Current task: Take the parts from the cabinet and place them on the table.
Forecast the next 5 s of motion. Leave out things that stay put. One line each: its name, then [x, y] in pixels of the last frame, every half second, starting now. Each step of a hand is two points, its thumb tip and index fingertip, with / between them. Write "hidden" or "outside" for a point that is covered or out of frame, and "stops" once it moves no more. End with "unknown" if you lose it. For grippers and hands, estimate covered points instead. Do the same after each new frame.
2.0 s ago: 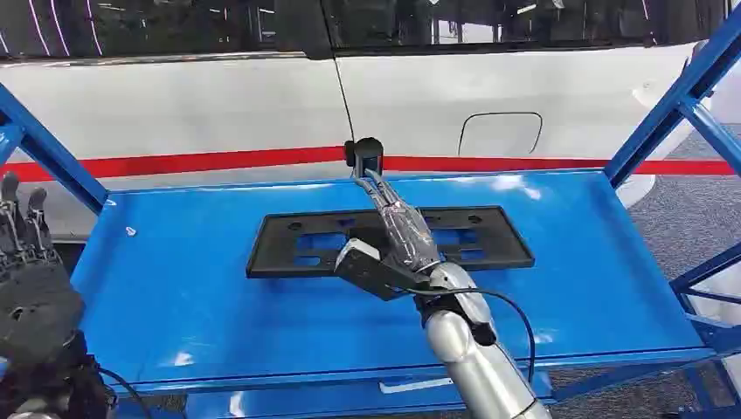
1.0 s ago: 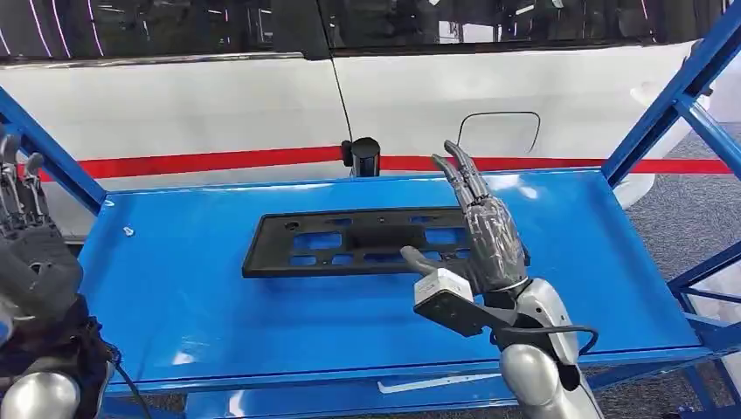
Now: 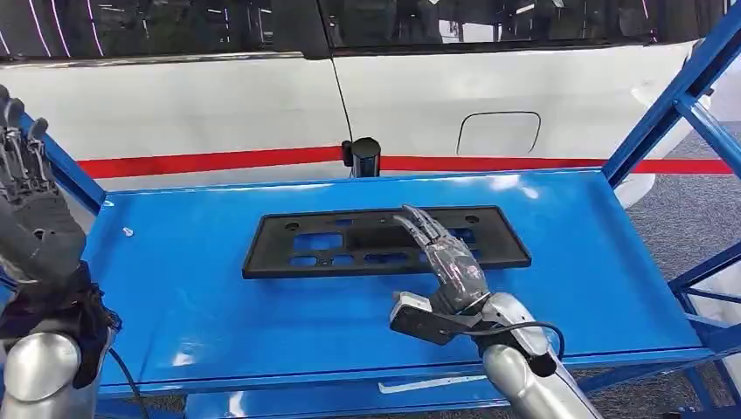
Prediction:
black license plate holder: [387, 241] [381, 238] [378, 235] [375, 220] [396, 200] [431, 184] [467, 167] [486, 172] [484, 166] [477, 155] [473, 154]
left robot hand: [0, 201]/[1, 88] [7, 185]/[24, 82] [2, 210]/[7, 98] [0, 228]/[0, 124] [27, 237]/[14, 142] [73, 241]/[38, 152] [118, 246]/[61, 162] [152, 248]/[82, 172] [155, 239]/[80, 167] [155, 237]/[79, 161] [154, 235]/[77, 153]
right robot hand: [399, 289]/[395, 216] [394, 272]/[387, 218] [389, 256]/[380, 199] [387, 235]/[378, 194] [417, 203]/[409, 178] [466, 168]/[461, 149] [516, 133]/[512, 121] [530, 122]/[526, 113] [535, 105]/[531, 97] [546, 85]/[541, 77] [550, 78]/[545, 70]

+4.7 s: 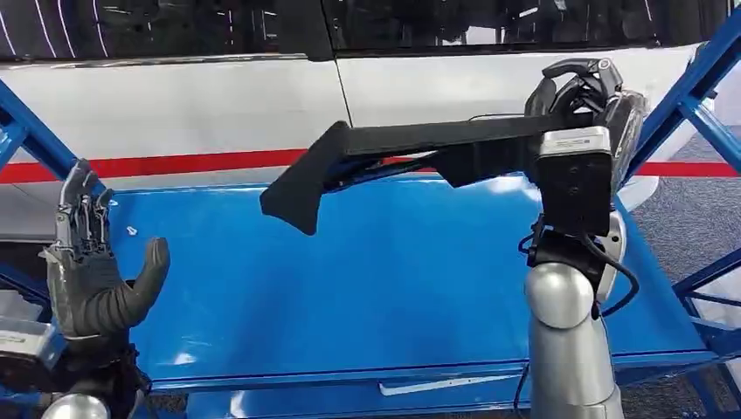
black license plate holder: [475, 154] [473, 154] [470, 150] [467, 141] [468, 156] [470, 178] [491, 203] [494, 210] [495, 220] [510, 233] [528, 245]
left robot hand: [159, 240]/[83, 161] [151, 232]/[73, 148] [145, 223]/[65, 137] [141, 215]/[61, 128] [136, 218]/[54, 129] [131, 223]/[47, 133] [142, 238]/[66, 149] [138, 256]/[64, 171] [143, 273]/[76, 188] [151, 269]/[89, 186] [158, 260]/[100, 181]
right robot hand: [549, 80]/[544, 72] [550, 77]/[546, 69] [552, 70]/[547, 62] [553, 58]/[548, 50] [552, 75]/[546, 66] [550, 98]/[545, 90] [574, 128]/[569, 120] [573, 137]/[568, 130] [574, 153]/[569, 146] [591, 170]/[587, 163] [611, 187]/[606, 179]

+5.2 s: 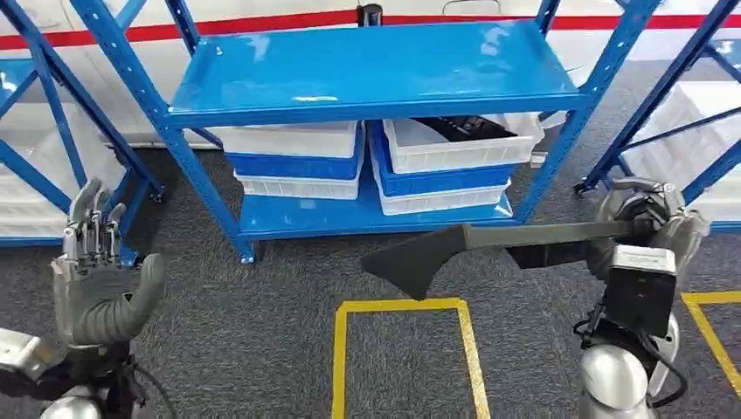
black license plate holder: [531, 247] [540, 252] [542, 239] [530, 219] [524, 208] [519, 193] [518, 185] [522, 190] [528, 197] [531, 203] [583, 184]
left robot hand: [154, 256]/[96, 179] [160, 248]/[104, 183] [154, 244]/[96, 184] [139, 243]/[74, 184] [129, 244]/[65, 185] [119, 234]/[52, 179] [116, 231]/[48, 175] [118, 236]/[52, 181] [120, 244]/[57, 189] [124, 258]/[66, 206] [131, 260]/[76, 208]
right robot hand: [616, 191]/[610, 183] [623, 203]/[618, 195] [622, 193]/[617, 186] [603, 175]/[598, 168] [592, 164]/[587, 157] [586, 149]/[582, 142] [582, 144]/[578, 137] [585, 151]/[580, 144] [590, 161]/[585, 153] [588, 167]/[584, 160] [659, 153]/[657, 145]

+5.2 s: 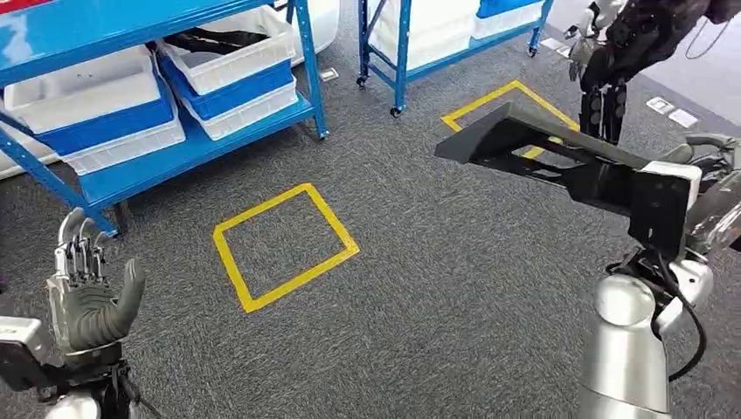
black license plate holder: [603, 177] [636, 157] [676, 189] [681, 203] [695, 229] [705, 222] [712, 216] [716, 211] [707, 214] [697, 219] [688, 218]
left robot hand: [134, 260]/[80, 208] [142, 242]/[87, 193] [142, 228]/[93, 184] [139, 235]/[89, 194] [148, 243]/[103, 203] [148, 235]/[103, 196] [154, 238]/[111, 198] [159, 241]/[118, 201] [163, 245]/[122, 205] [167, 248]/[127, 208] [174, 244]/[136, 203]
right robot hand: [688, 147]/[687, 139] [736, 135]/[739, 128] [739, 185]/[739, 174] [739, 206]/[739, 194] [739, 235]/[739, 223] [739, 228]/[739, 216] [739, 225]/[739, 214] [739, 223]/[739, 211] [739, 220]/[739, 208] stops

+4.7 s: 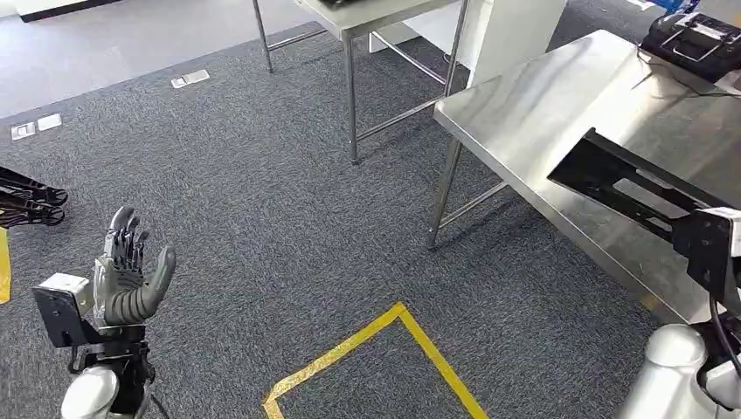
black license plate holder: [692, 225] [685, 213] [687, 218] [686, 217] [686, 217] [684, 217] [680, 218] [676, 214] [676, 212] [671, 205] [673, 229]
left robot hand: [169, 247]/[128, 208] [177, 242]/[141, 200] [184, 248]/[150, 207] [185, 249]/[152, 209] [187, 249]/[154, 210] [188, 249]/[156, 210] [191, 246]/[158, 207] [187, 243]/[153, 202] [186, 241]/[152, 201] [181, 247]/[145, 207] [188, 257]/[153, 214]
right robot hand: [739, 223]/[739, 212] [739, 211]/[739, 199] [739, 216]/[739, 205] [739, 216]/[739, 204] [739, 216]/[739, 204] [739, 216]/[739, 205] [739, 219]/[739, 208] [739, 216]/[739, 205] [739, 212]/[739, 200] [739, 208]/[739, 197] [736, 227]/[739, 213]

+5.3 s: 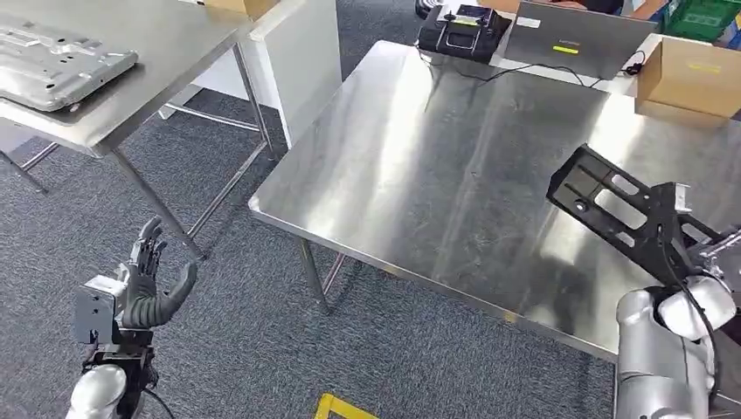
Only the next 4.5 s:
black license plate holder: [674, 244] [656, 245] [637, 237] [622, 231] [616, 228] [612, 234] [605, 249] [596, 266] [595, 275] [598, 278]
left robot hand: [192, 264]/[157, 219] [197, 274]/[170, 231] [192, 275]/[174, 238] [173, 269]/[179, 238] [176, 260]/[186, 229] [176, 264]/[186, 233] [179, 260]/[191, 231] [182, 254]/[196, 227] [157, 275]/[173, 248] [114, 316]/[130, 285]
right robot hand: [733, 238]/[739, 222] [705, 238]/[735, 209] [683, 229]/[731, 185] [646, 228]/[694, 182] [631, 223]/[654, 186] [634, 225]/[671, 184] [673, 221]/[698, 176] [722, 216]/[729, 166] [698, 250]/[710, 191] [626, 310]/[659, 240]

